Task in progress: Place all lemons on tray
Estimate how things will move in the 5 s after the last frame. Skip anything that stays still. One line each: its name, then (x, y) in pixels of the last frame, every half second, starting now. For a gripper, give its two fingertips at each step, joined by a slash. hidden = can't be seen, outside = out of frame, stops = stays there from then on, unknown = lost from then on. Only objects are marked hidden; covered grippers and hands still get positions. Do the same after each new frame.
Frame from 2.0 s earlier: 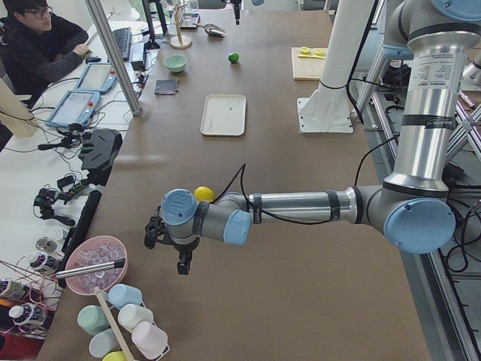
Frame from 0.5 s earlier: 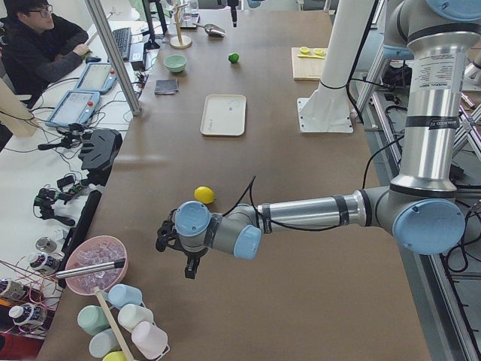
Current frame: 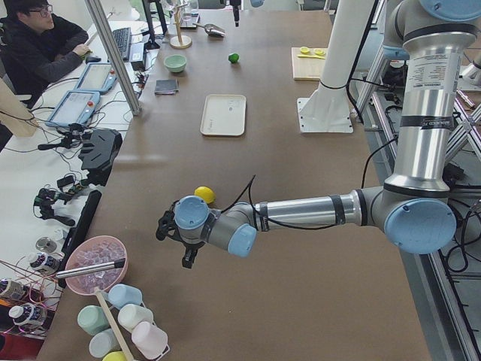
yellow lemon: (204, 195) (204, 195) (204, 195) (204, 195) (204, 195) (204, 195) (205, 194) (206, 194) (205, 185) (208, 164) (215, 137)
robot's left gripper: (191, 261)/(200, 236) (185, 222)/(194, 201) (188, 197)/(197, 179) (197, 192)/(206, 174) (191, 194)/(200, 176) (192, 200)/(201, 182) (199, 202)/(208, 184) (204, 203)/(212, 187) (206, 199)/(211, 186) (207, 168)/(208, 155) (217, 140)/(216, 129)
robot's right gripper: (235, 26)/(233, 21) (233, 32)/(231, 27) (233, 35)/(231, 30) (233, 36)/(232, 31) stops

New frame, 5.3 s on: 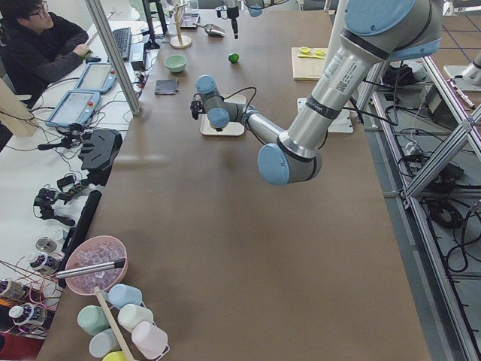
green lemon: (234, 58) (234, 58) (234, 58) (234, 58) (234, 58) (234, 58) (234, 58) (232, 61) (226, 71) (222, 81) (222, 89)
robot's left gripper: (221, 131)/(220, 120) (222, 130)/(221, 115) (205, 137)/(203, 121) (187, 173)/(190, 155) (184, 199)/(191, 181) stops
robot's right gripper: (234, 38)/(233, 33) (234, 38)/(233, 33) (234, 41)/(233, 35) (234, 46)/(233, 40) (235, 52)/(233, 45) (237, 60)/(232, 52) (237, 60)/(232, 53) (235, 61)/(232, 57) (227, 67)/(226, 63) (224, 89)/(224, 84) (224, 97)/(224, 90)

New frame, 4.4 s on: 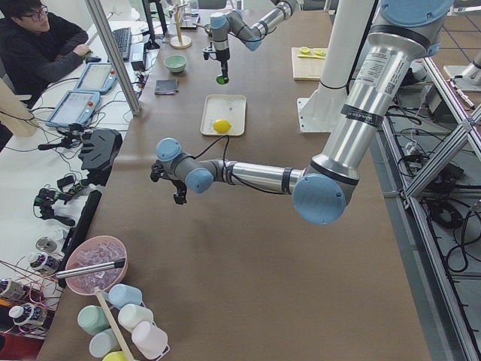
green lemon: (222, 79) (222, 87) (223, 94) (223, 100) stops
robot's left gripper: (185, 202)/(191, 184) (185, 202)/(191, 183) (185, 202)/(191, 184) (180, 203)/(186, 184) (169, 219)/(177, 198) (161, 261)/(173, 236) (173, 293)/(182, 264) (180, 298)/(186, 267) (182, 295)/(187, 265) (178, 283)/(183, 254) (179, 275)/(185, 248)
robot's right gripper: (225, 83)/(224, 78) (224, 96)/(224, 91) (221, 95)/(222, 87) (215, 83)/(216, 75) (217, 53)/(217, 47) (227, 22)/(224, 16) (238, 9)/(236, 3) (241, 9)/(240, 3) stops

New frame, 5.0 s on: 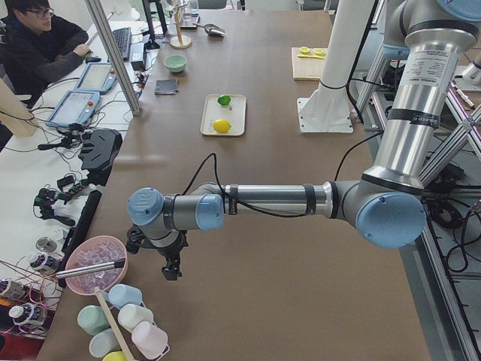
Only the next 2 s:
robot's left gripper: (179, 275)/(185, 247) (170, 272)/(178, 245) stops

